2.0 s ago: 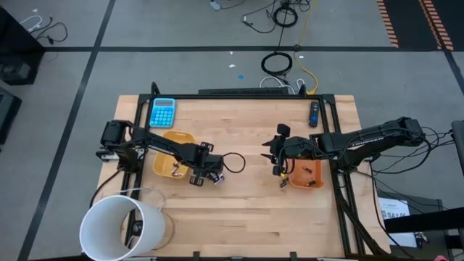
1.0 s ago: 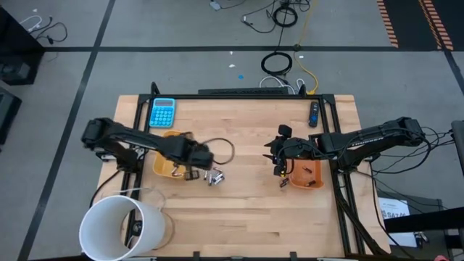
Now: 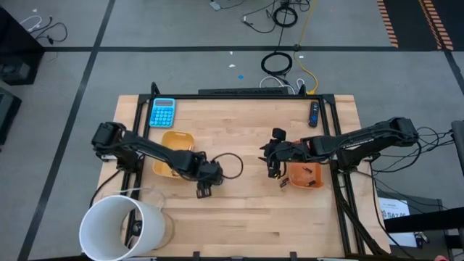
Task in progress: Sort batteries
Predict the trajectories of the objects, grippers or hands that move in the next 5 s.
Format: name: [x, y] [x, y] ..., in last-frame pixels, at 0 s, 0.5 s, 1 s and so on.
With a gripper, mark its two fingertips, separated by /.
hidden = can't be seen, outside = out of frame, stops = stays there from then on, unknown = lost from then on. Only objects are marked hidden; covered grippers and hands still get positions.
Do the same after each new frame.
robot's left gripper: [208, 174]/[209, 182] [208, 173]/[210, 182] [214, 162]/[215, 170] [217, 163]/[216, 171] [217, 169]/[216, 170] [212, 157]/[212, 157] [176, 152]/[178, 157] [204, 164]/[206, 173] [200, 173]/[204, 181] stops

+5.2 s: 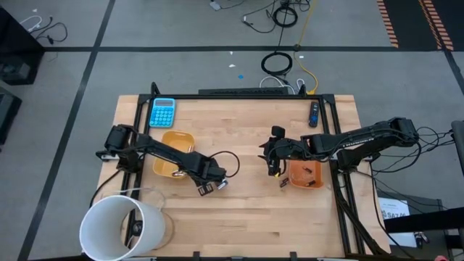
robot's left gripper: [200, 173]/[202, 178] [201, 174]/[202, 180] [203, 176]/[203, 176] [187, 162]/[187, 163] [189, 150]/[192, 159] [210, 173]/[212, 182] [215, 178]/[216, 190] [213, 177]/[214, 193] [213, 179]/[213, 195] [213, 180]/[212, 190] [211, 179]/[211, 190]

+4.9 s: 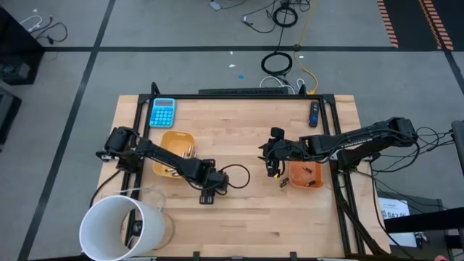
robot's left gripper: [213, 180]/[212, 190] [194, 164]/[195, 175] [175, 147]/[180, 162] [181, 145]/[186, 160] [211, 162]/[217, 177] [223, 178]/[224, 195] [222, 181]/[220, 197] [221, 178]/[213, 192] [222, 175]/[213, 187] stops

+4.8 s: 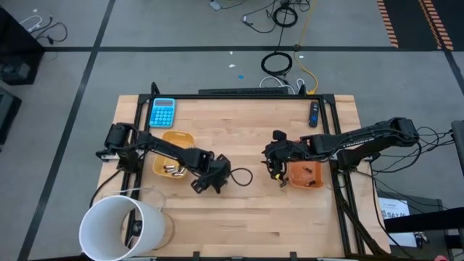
robot's left gripper: [222, 174]/[212, 183] [225, 176]/[215, 186] [226, 179]/[216, 188] [224, 180]/[216, 186] [225, 177]/[217, 184] [224, 172]/[216, 179] [192, 156]/[189, 166] [182, 140]/[182, 158] [197, 145]/[196, 160] [208, 154]/[201, 166] [212, 158]/[201, 166]

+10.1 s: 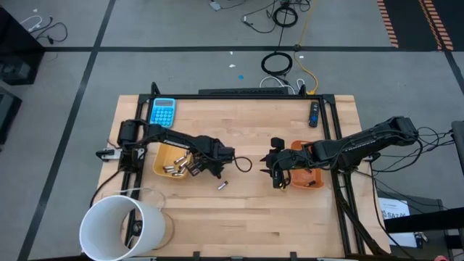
robot's left gripper: [209, 161]/[202, 166] [199, 158]/[195, 166] [178, 150]/[177, 159] [175, 142]/[173, 159] [201, 149]/[201, 166] [222, 172]/[220, 188] [224, 177]/[223, 191] [228, 181]/[219, 190] stops

